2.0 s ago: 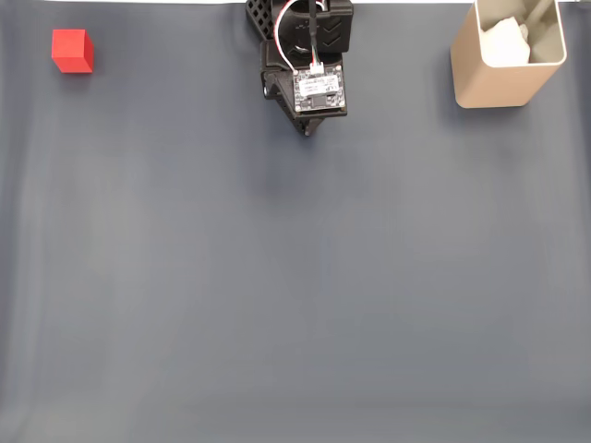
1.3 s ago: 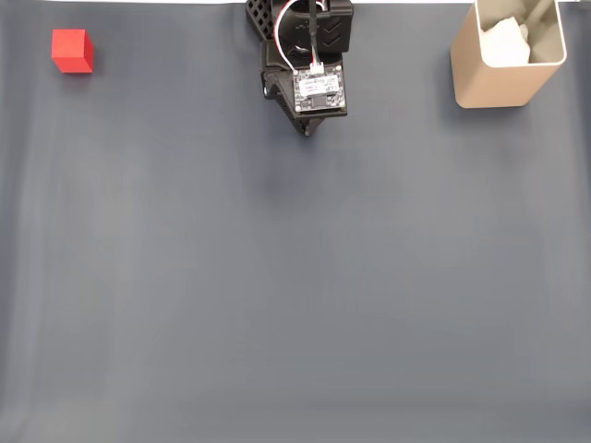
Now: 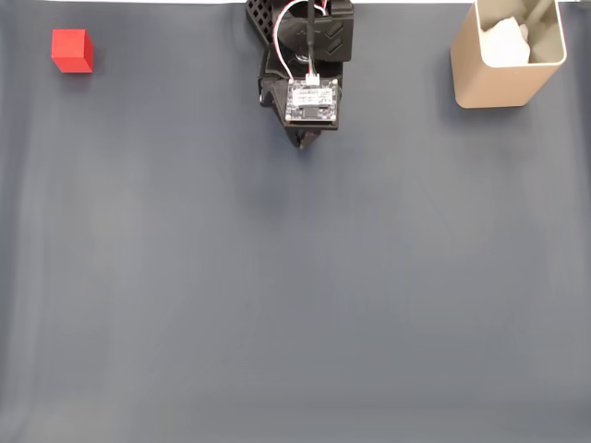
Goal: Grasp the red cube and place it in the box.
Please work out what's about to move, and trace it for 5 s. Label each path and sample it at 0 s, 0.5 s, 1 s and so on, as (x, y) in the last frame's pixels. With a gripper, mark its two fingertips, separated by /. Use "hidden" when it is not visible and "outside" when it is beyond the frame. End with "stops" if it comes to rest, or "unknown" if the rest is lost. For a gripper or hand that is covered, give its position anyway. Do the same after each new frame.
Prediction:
black gripper: (297, 146)/(302, 148) (293, 153)/(301, 155) (235, 152)/(242, 157) (141, 120)/(147, 126) (86, 81)/(88, 88) (71, 44)/(72, 52) (67, 8)/(66, 16) (73, 0)/(69, 30) (83, 0)/(79, 56) (80, 0)/(69, 64) (76, 3)/(62, 73)

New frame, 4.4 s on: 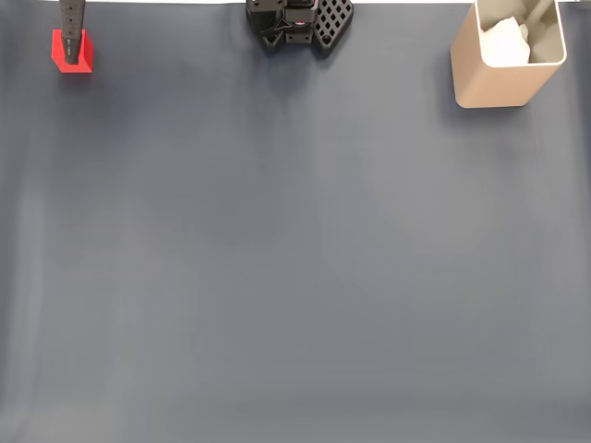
red cube: (73, 51) (73, 51) (73, 51) (73, 51) (74, 53) (75, 55) (76, 55) (76, 55) (76, 58) (76, 62) (77, 66)
black gripper: (81, 0)/(71, 63) (76, 0)/(62, 70) (78, 16)/(64, 83) (79, 31)/(62, 95) (78, 41)/(56, 104) (75, 43)/(46, 109) (74, 43)/(50, 107) (72, 43)/(57, 93) (75, 45)/(63, 91) (78, 48)/(69, 92) (81, 51)/(75, 93)

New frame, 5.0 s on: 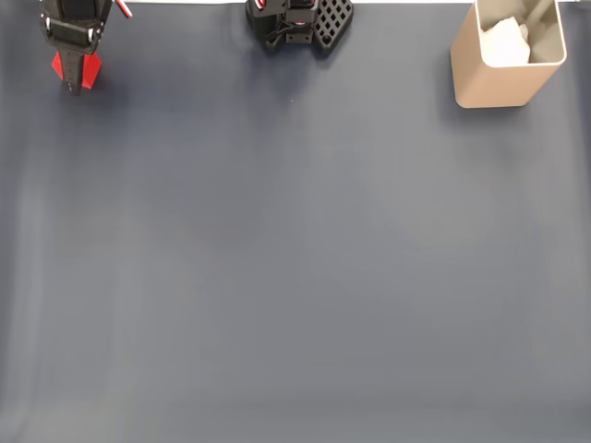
red cube: (77, 66) (76, 72) (75, 79) (78, 96) (127, 156) (228, 195) (334, 188) (399, 151) (465, 114) (501, 81) (517, 49)
black gripper: (81, 51)/(75, 93) (77, 55)/(79, 96) (73, 59)/(84, 98) (75, 72)/(94, 111) (118, 127)/(153, 164) (208, 174)/(257, 192) (308, 177)/(359, 175) (374, 147)/(417, 133) (440, 116)/(475, 91) (478, 87)/(507, 56) (497, 58)/(521, 25)

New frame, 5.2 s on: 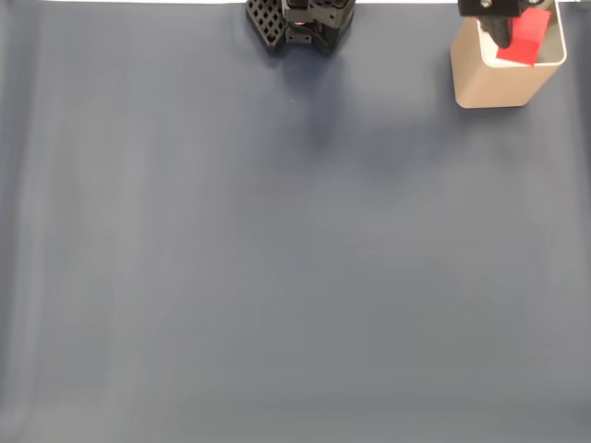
red cube: (524, 36) (527, 18) (534, 14) (538, 15) (518, 32) (499, 49) (499, 49) (499, 49) hidden (499, 49) (499, 49)
black gripper: (504, 46)/(526, 13) (510, 31)/(530, 0) (518, 27)/(537, 0) (528, 23)/(546, 0) (534, 20)/(552, 0) (540, 18)/(559, 0) (541, 25)/(553, 13) (542, 33)/(547, 26) (521, 76)/(527, 69) (448, 148)/(454, 142) (339, 187)/(348, 186)

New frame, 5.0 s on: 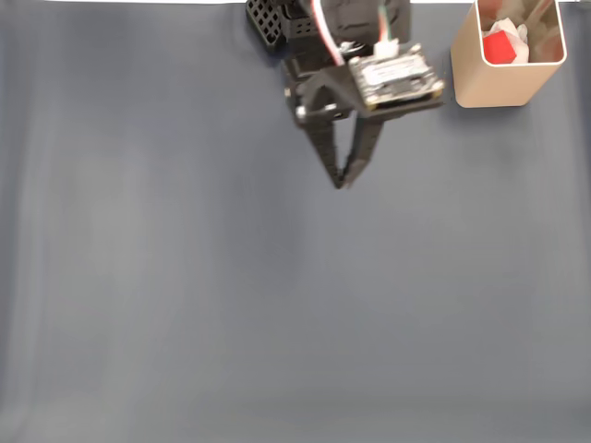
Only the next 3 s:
black gripper: (339, 187)/(348, 186) (274, 185)/(282, 186) (283, 174)/(289, 175) (286, 168)/(292, 171) (295, 136)/(299, 138) stops

